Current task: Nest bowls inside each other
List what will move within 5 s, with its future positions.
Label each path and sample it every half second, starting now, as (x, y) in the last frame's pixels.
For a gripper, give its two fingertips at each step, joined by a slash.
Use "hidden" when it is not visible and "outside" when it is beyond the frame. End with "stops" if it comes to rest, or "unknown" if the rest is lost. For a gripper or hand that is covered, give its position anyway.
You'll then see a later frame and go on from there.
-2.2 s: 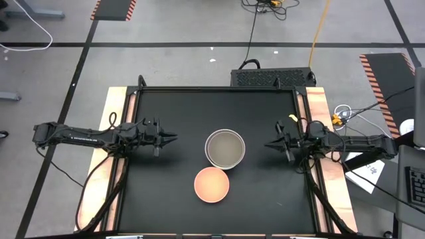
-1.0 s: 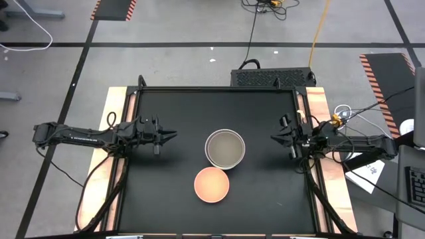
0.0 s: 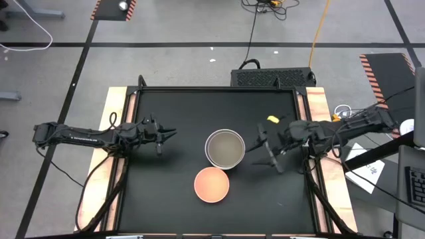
right gripper: (245, 152)/(251, 164) (236, 164)/(242, 178) (230, 184)/(238, 197) (224, 190)/(233, 202) (221, 191)/(229, 203) (216, 193)/(224, 204) (218, 193)/(221, 205) (220, 194)/(218, 207) (219, 193)/(220, 207) (218, 192)/(223, 207) (222, 186)/(228, 200)

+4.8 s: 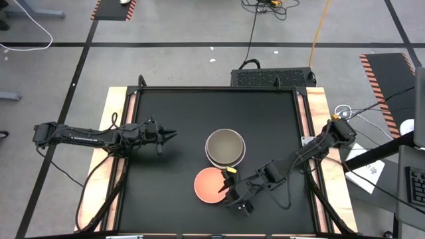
left gripper: (177, 133)/(176, 131) (177, 133)/(176, 131) (177, 135)/(176, 133) (177, 138)/(177, 135) (177, 140)/(177, 137) (177, 145)/(177, 141) (177, 145)/(177, 141) (177, 143)/(177, 139) (179, 148)/(180, 145) (181, 153)/(182, 150) (183, 159)/(184, 155)
right gripper: (218, 192)/(224, 206) (228, 178)/(234, 190) (235, 169)/(242, 181) (243, 162)/(249, 175) (250, 155)/(256, 168) (255, 152)/(260, 165) (262, 147)/(264, 157) (268, 143)/(270, 154) (268, 145)/(270, 156) stops

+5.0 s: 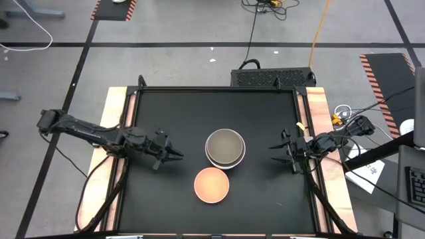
pink bowl: (212, 185) (212, 185) (212, 185) (212, 185) (211, 185) (205, 191) (200, 194) (199, 186) (196, 175) (196, 163) (202, 151)
left gripper: (183, 159)/(184, 155) (189, 167)/(190, 161) (195, 175)/(197, 166) (200, 181)/(202, 171) (202, 178)/(203, 170) (199, 180)/(199, 175) (199, 178)/(200, 175) (200, 168)/(201, 166) (197, 157)/(198, 154) (197, 145)/(197, 143) (203, 135)/(204, 132)

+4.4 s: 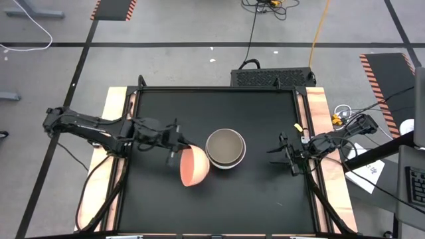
pink bowl: (195, 165) (201, 153) (207, 141) (214, 132) (221, 140) (223, 147) (224, 150) stops
left gripper: (195, 147)/(196, 145) (202, 137)/(203, 134) (208, 126)/(209, 123) (215, 119)/(216, 116) (221, 128)/(222, 125) (220, 135)/(220, 132) (221, 138)/(221, 135) (222, 140)/(222, 137) (223, 140)/(223, 137) (225, 140)/(225, 136) (224, 144)/(225, 135)

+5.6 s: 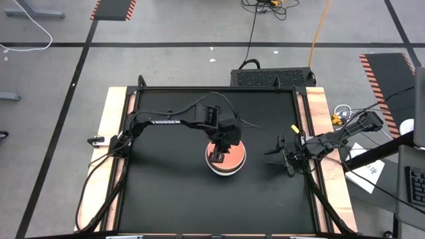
left gripper: (222, 149)/(224, 139) (224, 147)/(227, 138) (202, 137)/(203, 130) (174, 136)/(174, 131) (170, 141)/(170, 136) (171, 143)/(171, 138) (171, 145)/(171, 139) (171, 143)/(171, 138) stops
right gripper: (264, 154)/(266, 164) (264, 154)/(267, 164) (265, 155)/(268, 165) (266, 156)/(269, 166) (265, 155)/(269, 165) (265, 154)/(268, 164) (265, 149)/(267, 160) (264, 141)/(264, 149) (263, 135)/(262, 143) (262, 130)/(261, 136) (262, 129)/(261, 136)

